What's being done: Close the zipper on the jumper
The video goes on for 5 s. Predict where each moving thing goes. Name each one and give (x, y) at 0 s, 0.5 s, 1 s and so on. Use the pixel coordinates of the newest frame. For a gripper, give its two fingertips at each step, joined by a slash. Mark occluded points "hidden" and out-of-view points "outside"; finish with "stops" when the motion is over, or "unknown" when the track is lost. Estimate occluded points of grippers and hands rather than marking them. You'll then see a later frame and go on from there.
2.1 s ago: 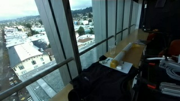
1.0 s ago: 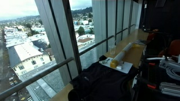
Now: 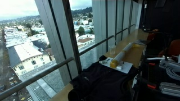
gripper: (165, 11)/(159, 8) (165, 11)/(159, 8) (165, 11)/(159, 8) (165, 11)/(159, 8) (165, 11)/(159, 8) (165, 11)/(159, 8) (165, 11)/(159, 8) (165, 16)/(158, 13) (143, 30)/(137, 29) (130, 42)/(124, 43) (121, 50)/(116, 52)

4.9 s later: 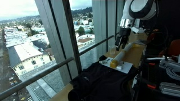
gripper: (123, 49)/(118, 51) (114, 55)/(109, 58) (112, 61)/(108, 65) (112, 65)/(107, 69) (114, 68)/(109, 72) (112, 69)/(107, 73) (110, 70)/(107, 73) (109, 72)/(108, 73) (109, 72)/(109, 72) (108, 69)/(108, 69) (110, 69)/(108, 70)

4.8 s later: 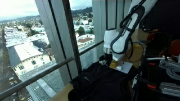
gripper: (108, 69)/(108, 69) (112, 69)/(109, 72) (111, 67)/(107, 73) (110, 69)/(108, 73) (109, 70)/(108, 71) (108, 71)/(108, 71) (107, 72)/(107, 73) (105, 73)/(104, 73) (101, 75)/(100, 75) (97, 79)/(97, 79) (93, 83)/(93, 83)

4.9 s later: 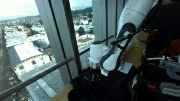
gripper: (94, 82)/(94, 83) (88, 85)/(88, 86) (86, 87)/(86, 88) (86, 89)/(86, 89) (87, 89)/(87, 90) (88, 88)/(88, 89) (91, 89)/(90, 90) (92, 91)/(92, 91) (93, 94)/(93, 95) (94, 95)/(93, 96) (96, 97)/(95, 98)

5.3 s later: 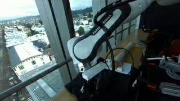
gripper: (96, 98)/(95, 98) (94, 100)/outside outside outside outside outside outside (91, 100)/outside (94, 95)/(92, 100) (92, 79)/(88, 88) (103, 57)/(99, 63)

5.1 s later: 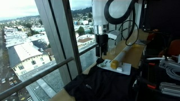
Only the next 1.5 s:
gripper: (105, 55)/(101, 61) (116, 38)/(112, 41) (120, 34)/(116, 36) (120, 34)/(116, 36)

